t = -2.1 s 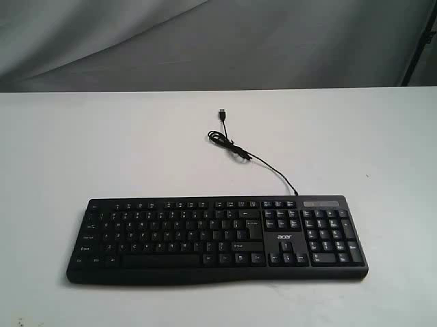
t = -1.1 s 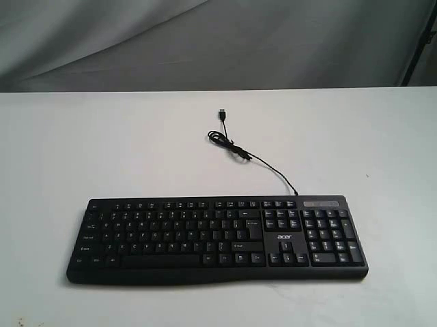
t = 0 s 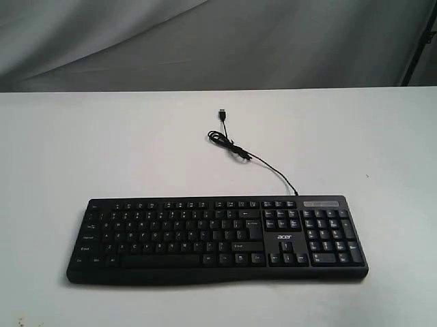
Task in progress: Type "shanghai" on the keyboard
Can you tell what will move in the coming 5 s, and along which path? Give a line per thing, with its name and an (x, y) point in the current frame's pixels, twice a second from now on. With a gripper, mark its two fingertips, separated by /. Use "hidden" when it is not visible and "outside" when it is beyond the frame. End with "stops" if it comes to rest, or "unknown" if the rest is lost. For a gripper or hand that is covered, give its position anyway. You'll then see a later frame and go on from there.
robot's right gripper: outside (238, 82)/(238, 82) (113, 221)/(113, 221) (109, 228)/(109, 228) (113, 236)/(113, 236) (111, 223)/(111, 223) (153, 220)/(153, 220) (158, 231)/(158, 231) (159, 232)/(159, 232) (138, 212)/(138, 212) (100, 232)/(100, 232)

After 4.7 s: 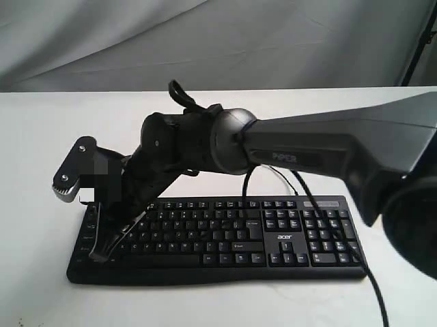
robot's right gripper: (103, 223)/(103, 223) (100, 236)/(100, 236) (97, 232)/(97, 232) (99, 237)/(99, 237) (137, 218)/(137, 218) (168, 237)/(168, 237) (165, 245)/(165, 245) (167, 249)/(167, 249) (149, 228)/(149, 228) (150, 235)/(150, 235) (150, 230)/(150, 230)

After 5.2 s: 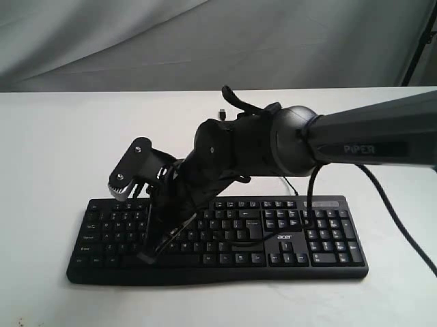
robot's right gripper: (153, 225)/(153, 225) (161, 230)/(161, 230) (116, 213)/(116, 213) (100, 230)/(100, 230) (100, 230)/(100, 230) (98, 230)/(98, 230) (101, 238)/(101, 238) (99, 230)/(99, 230) (177, 215)/(177, 215) (182, 217)/(182, 217) (183, 223)/(183, 223)

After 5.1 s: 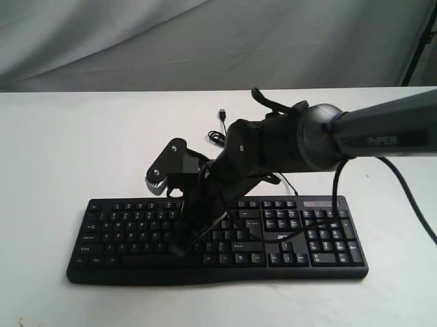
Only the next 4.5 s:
robot's right gripper: (184, 224)/(184, 224) (189, 220)/(189, 220) (190, 224)/(190, 224) (185, 193)/(185, 193) (235, 68)/(235, 68) outside outside stops

